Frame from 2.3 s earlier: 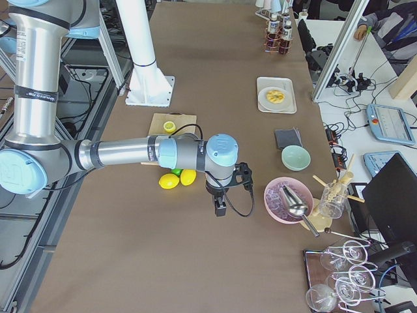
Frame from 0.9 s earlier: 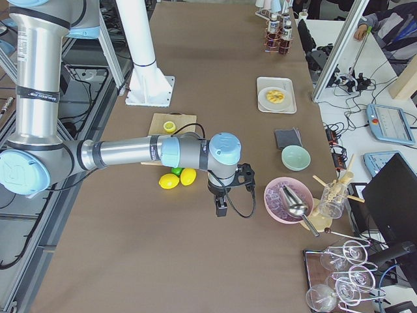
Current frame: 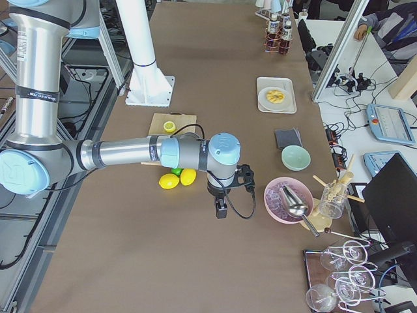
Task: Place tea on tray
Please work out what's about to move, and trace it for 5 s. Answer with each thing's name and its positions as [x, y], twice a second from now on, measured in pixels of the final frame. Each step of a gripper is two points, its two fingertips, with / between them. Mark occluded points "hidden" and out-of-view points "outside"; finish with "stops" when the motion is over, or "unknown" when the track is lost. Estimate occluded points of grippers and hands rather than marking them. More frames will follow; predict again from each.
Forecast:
robot's left gripper: outside outside outside outside/[251, 0] [265, 5]/[263, 11] [272, 9]/[272, 15] [274, 15]/[274, 20] [272, 16]/[272, 21] [273, 16]/[272, 20] stops

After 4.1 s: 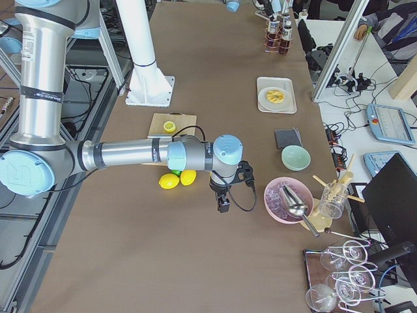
dark tea bottle with white cap: [272, 33] [272, 31] [273, 29] [273, 24] [274, 9] [261, 9] [251, 21] [242, 42] [234, 63] [229, 70] [225, 76]
robot's left gripper: [273, 16]/[272, 20] [273, 15]/[273, 19] [274, 16]/[274, 18] [277, 9]/[277, 12] outside outside [256, 0]/[255, 2] [247, 26]/[247, 29] [234, 46]/[233, 49] [229, 55]/[228, 58] [225, 59]/[224, 62]

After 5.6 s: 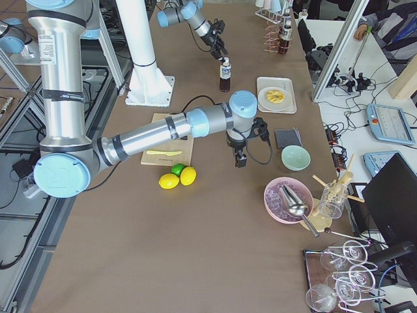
dark tea bottle with white cap: [225, 76] [225, 76] [225, 76] [225, 76] [225, 76] [226, 75] [230, 72] [249, 68] [271, 64] [273, 66] [275, 69]
robot's left gripper: [226, 57]/[224, 62] [234, 44]/[231, 52] [244, 27]/[241, 36] [251, 17]/[247, 25] [251, 17]/[247, 24] [250, 17]/[247, 24] [250, 17]/[246, 24] [250, 16]/[246, 24] [249, 8]/[245, 15] stops
robot's right gripper: [230, 147]/[238, 166] [238, 96]/[242, 112] [227, 63]/[228, 77] [223, 51]/[222, 63] [225, 53]/[224, 64] [225, 58]/[225, 67] [228, 59]/[228, 63] [251, 48]/[250, 51] [274, 48]/[274, 52] [279, 55]/[279, 59] [278, 56]/[278, 59]

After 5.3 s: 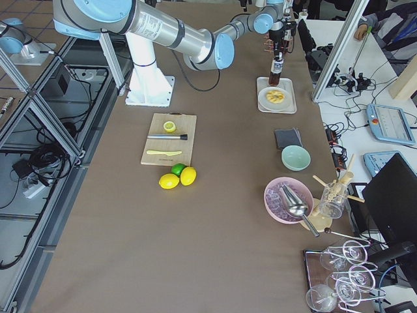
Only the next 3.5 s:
robot's left gripper: [250, 5]/[245, 12] [250, 5]/[245, 12] [249, 4]/[245, 11] outside/[239, 2] outside/[229, 0] outside outside outside
robot's right gripper: [277, 56]/[277, 59] [276, 55]/[276, 59] [275, 44]/[275, 53] [271, 54]/[272, 66] [260, 94]/[266, 108] [248, 145]/[259, 162] [231, 185]/[241, 205] [225, 195]/[235, 216]

